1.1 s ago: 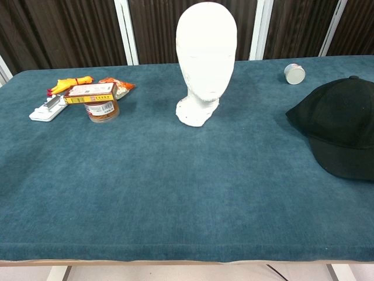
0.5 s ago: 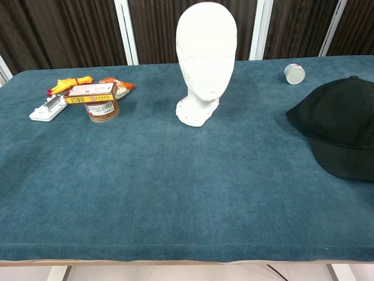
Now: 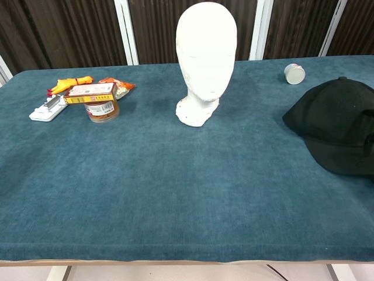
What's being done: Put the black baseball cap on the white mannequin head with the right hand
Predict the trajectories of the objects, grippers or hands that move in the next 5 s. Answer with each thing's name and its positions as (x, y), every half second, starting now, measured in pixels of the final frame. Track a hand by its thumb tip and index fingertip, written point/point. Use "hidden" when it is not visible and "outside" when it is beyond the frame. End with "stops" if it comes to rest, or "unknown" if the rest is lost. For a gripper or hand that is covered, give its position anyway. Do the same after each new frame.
black baseball cap: (338, 125) (329, 108) (325, 89) (324, 90) (332, 88) (344, 44) hidden (214, 1) (210, 2) (209, 12) (208, 25)
right robot hand: (369, 174)/(362, 113) (360, 144)/(363, 124) (356, 111)/(361, 100) (351, 101)/(361, 84) (359, 84)/(363, 72) outside outside outside outside (230, 32)/(225, 9) (236, 48)/(212, 4)

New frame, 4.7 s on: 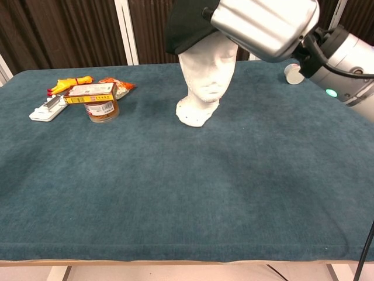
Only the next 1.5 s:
black baseball cap: (209, 18) (207, 30) stops
right robot hand: (230, 32)/(225, 9) (241, 59)/(203, 1) (309, 56)/(330, 0) outside

